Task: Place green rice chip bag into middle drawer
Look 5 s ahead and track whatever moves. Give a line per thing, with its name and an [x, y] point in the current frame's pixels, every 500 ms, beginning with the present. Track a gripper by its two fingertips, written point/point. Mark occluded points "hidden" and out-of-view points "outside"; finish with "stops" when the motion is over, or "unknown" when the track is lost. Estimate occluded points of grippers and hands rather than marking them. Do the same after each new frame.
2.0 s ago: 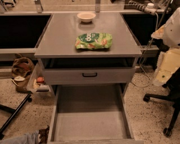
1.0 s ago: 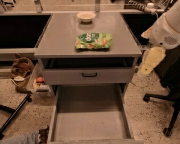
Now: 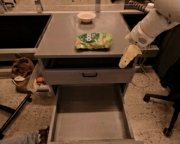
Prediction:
robot gripper: [121, 67]/[126, 38] [119, 61]/[124, 35] [114, 54]/[119, 34] [113, 50]/[118, 30] [111, 50]/[116, 29] [108, 51]/[112, 29] [105, 50]/[108, 28] [103, 49]/[105, 27] [101, 50]/[102, 29] [99, 52]/[100, 30] [98, 51]/[100, 32]

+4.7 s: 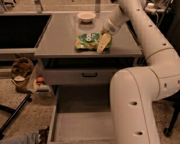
green rice chip bag: [94, 41] [94, 42] [93, 42] [94, 40] [97, 35] [97, 27] [93, 38] [92, 49] [91, 54] [91, 66] [94, 80]
robot gripper: [99, 52]/[100, 30] [98, 50]/[99, 33] [97, 48]/[99, 36] [99, 45]/[100, 36] [103, 39]/[104, 30] [105, 35]/[106, 21] [102, 46]/[103, 29] [101, 58]/[102, 39] [99, 63]/[100, 45] [98, 74]/[99, 58] [100, 89]/[101, 75]

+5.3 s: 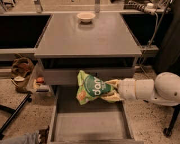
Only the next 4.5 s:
green rice chip bag: [95, 88] [94, 96] [94, 105] [93, 110] [92, 115] [91, 116] [89, 118] stops
robot gripper: [100, 97]/[102, 84] [100, 105]/[101, 92] [100, 113]/[100, 101] [98, 118]/[99, 107] [96, 123]/[98, 112] [95, 123]/[97, 113] [92, 125]/[94, 115] [92, 125]/[94, 114] stops

